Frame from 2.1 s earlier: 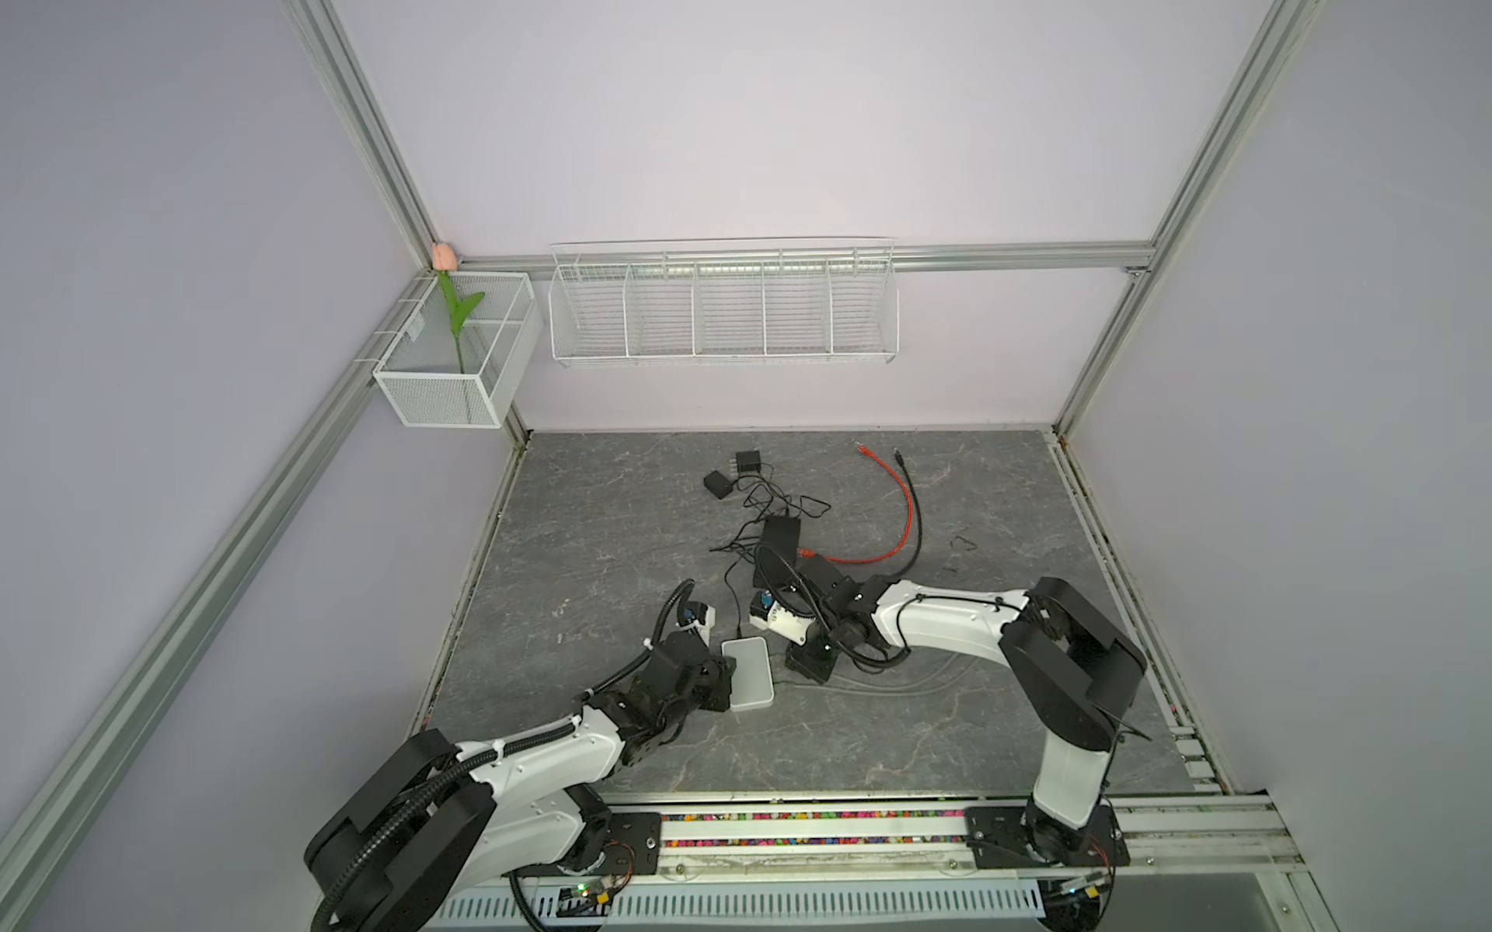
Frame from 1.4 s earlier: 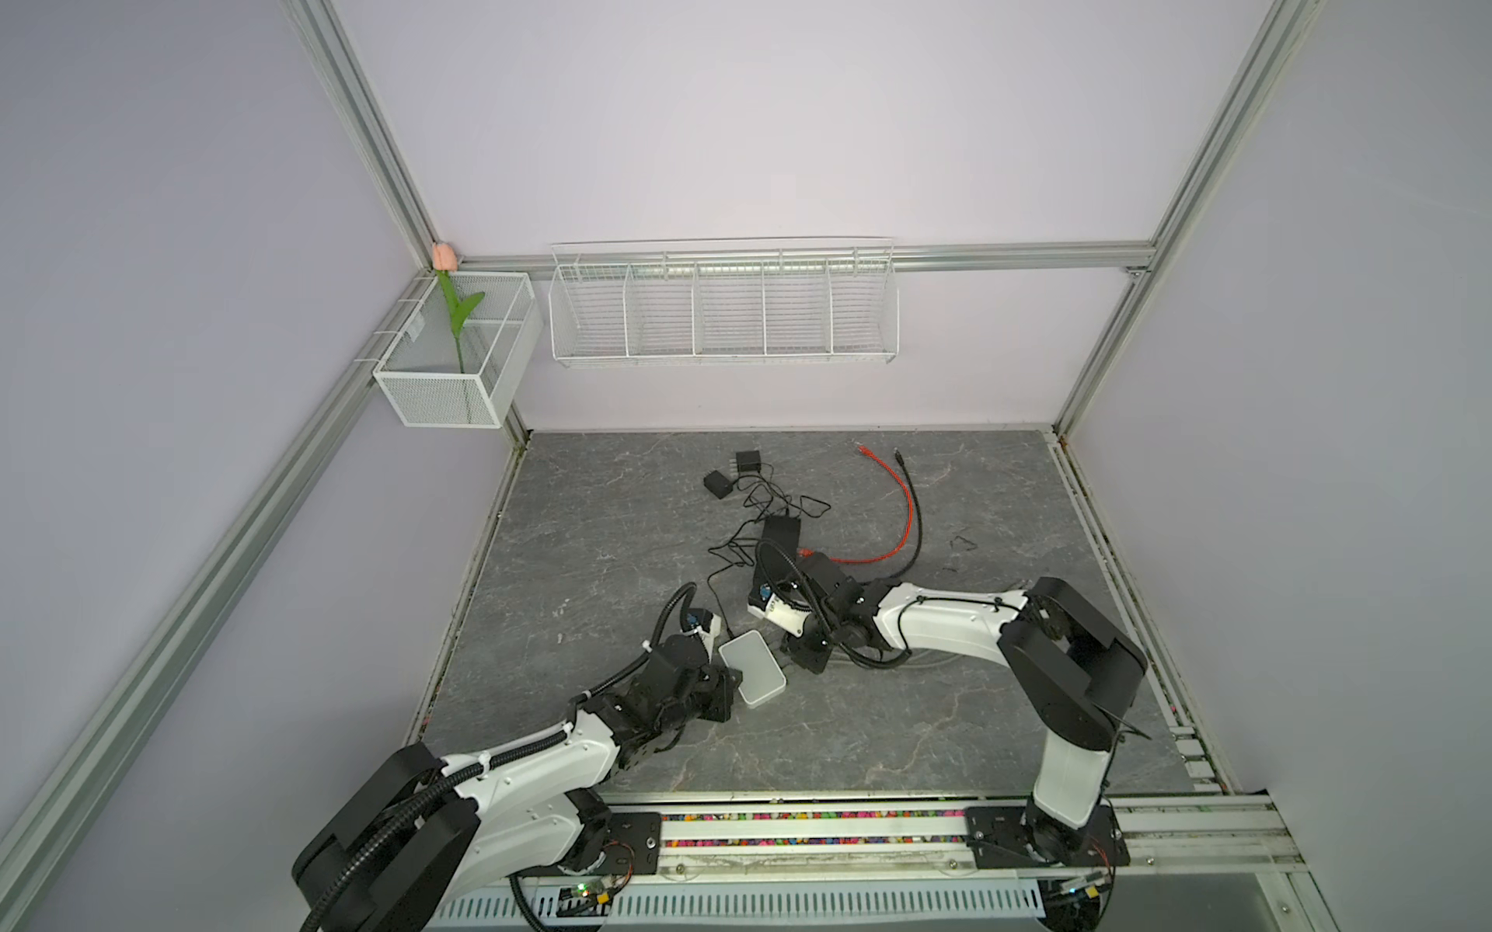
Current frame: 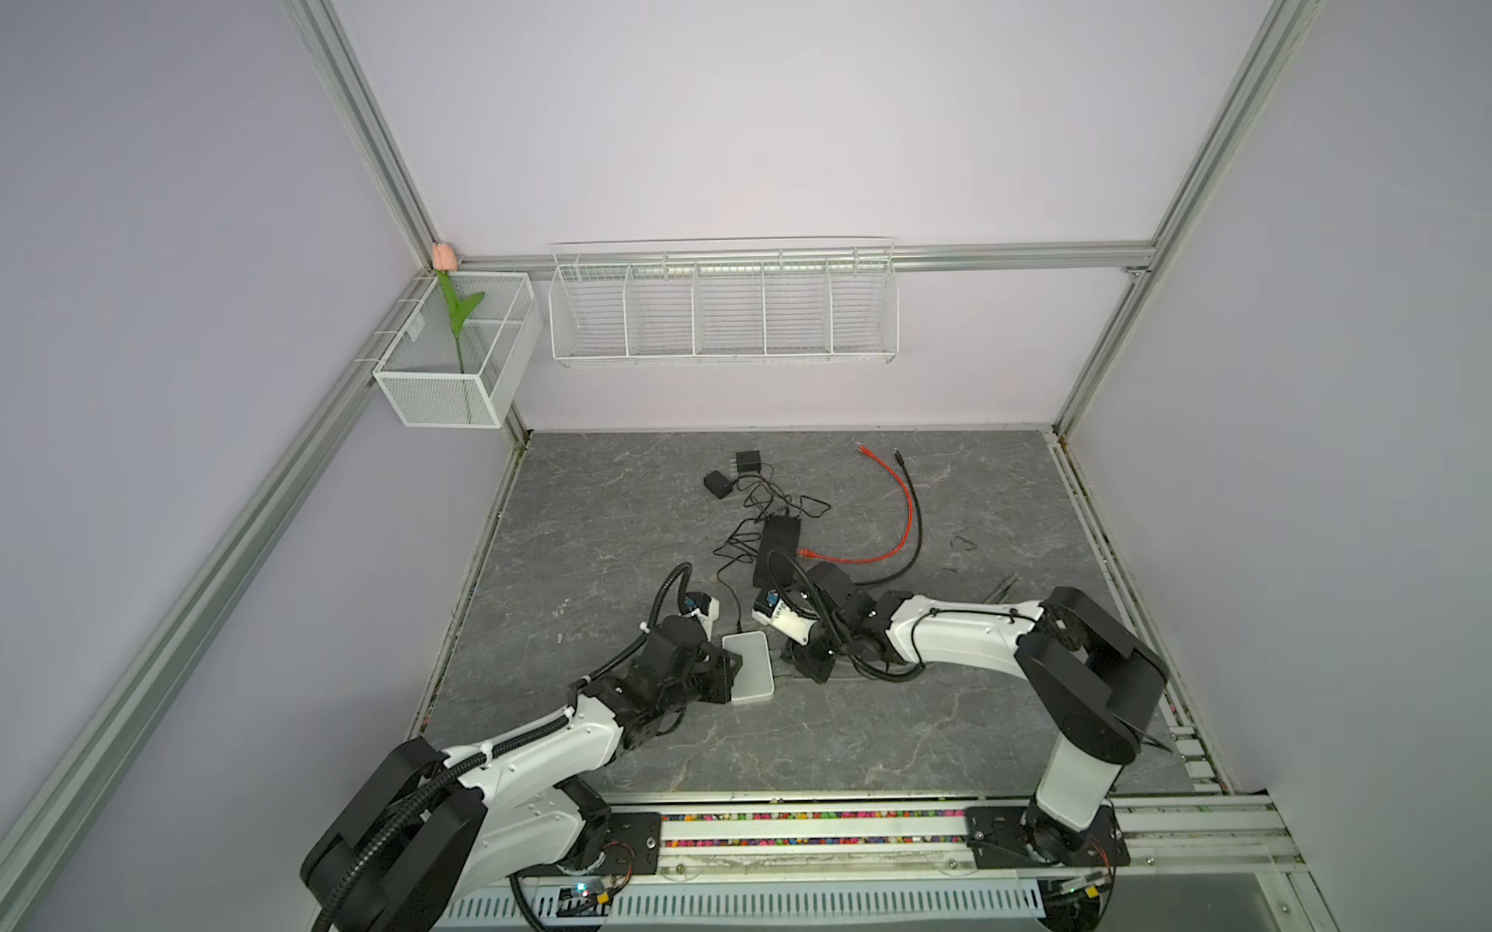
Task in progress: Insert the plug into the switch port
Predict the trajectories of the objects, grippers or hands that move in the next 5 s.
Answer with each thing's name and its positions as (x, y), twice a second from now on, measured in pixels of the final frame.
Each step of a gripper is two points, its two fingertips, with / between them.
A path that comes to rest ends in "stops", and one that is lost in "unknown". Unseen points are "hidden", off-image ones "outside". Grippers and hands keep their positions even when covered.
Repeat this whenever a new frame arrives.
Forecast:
robot's left gripper: (728, 660)/(740, 661) (719, 648)/(735, 648) (722, 655)/(739, 654) (726, 648)/(743, 647) (730, 643)/(745, 642) (729, 643)/(744, 642) (724, 636)/(740, 635) (709, 628)/(727, 628) (679, 614)/(703, 613) (656, 592)/(685, 590) (628, 581)/(662, 577)
robot's right gripper: (784, 659)/(788, 650) (785, 661)/(791, 650) (790, 660)/(795, 649) (790, 664)/(792, 661) (791, 664)/(792, 661) (790, 664)/(794, 657) (800, 656)/(805, 646) (815, 665)/(820, 653) (831, 620)/(842, 605) (887, 586)/(909, 570) (962, 581)/(1008, 572)

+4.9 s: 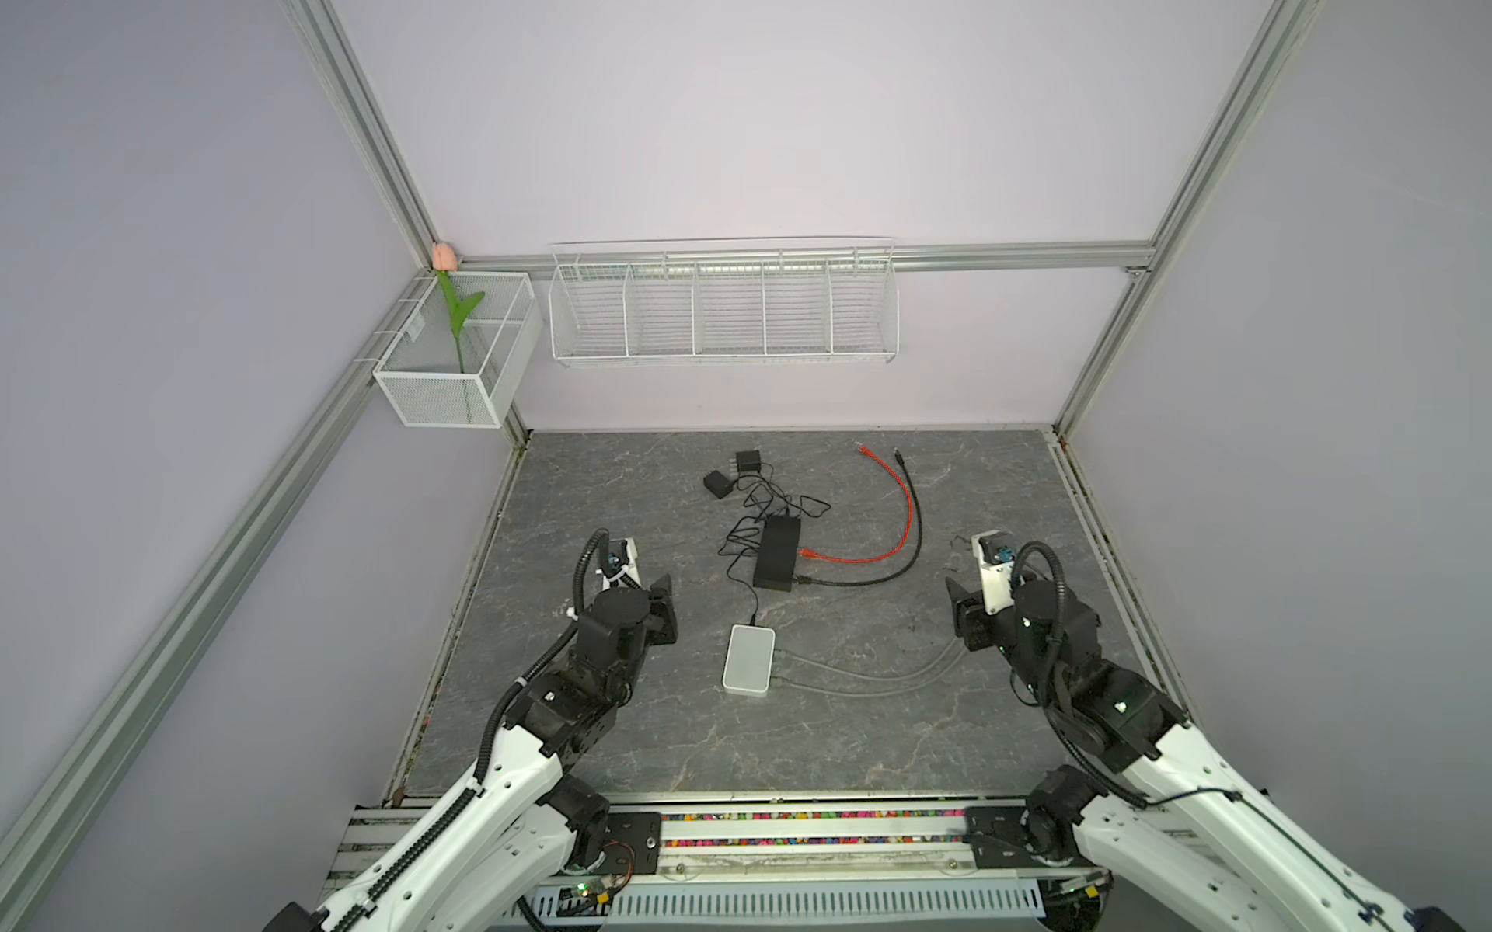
robot's left gripper: (634, 582)/(667, 579) (590, 574)/(633, 567) (570, 601)/(620, 592) (556, 612)/(615, 597) (537, 612)/(600, 589) (529, 599)/(591, 572) (540, 584)/(600, 562) (546, 578)/(606, 557) (561, 579)/(622, 565) (560, 563)/(620, 550) (554, 550)/(613, 537)
robot's right gripper: (948, 580)/(990, 568) (997, 600)/(1058, 600) (1005, 617)/(1067, 621) (1004, 616)/(1064, 623) (1008, 600)/(1065, 611) (1004, 579)/(1061, 590) (1001, 568)/(1056, 578) (989, 557)/(1043, 565) (974, 565)/(1028, 567) (981, 541)/(1032, 543) (974, 552)/(1023, 552)

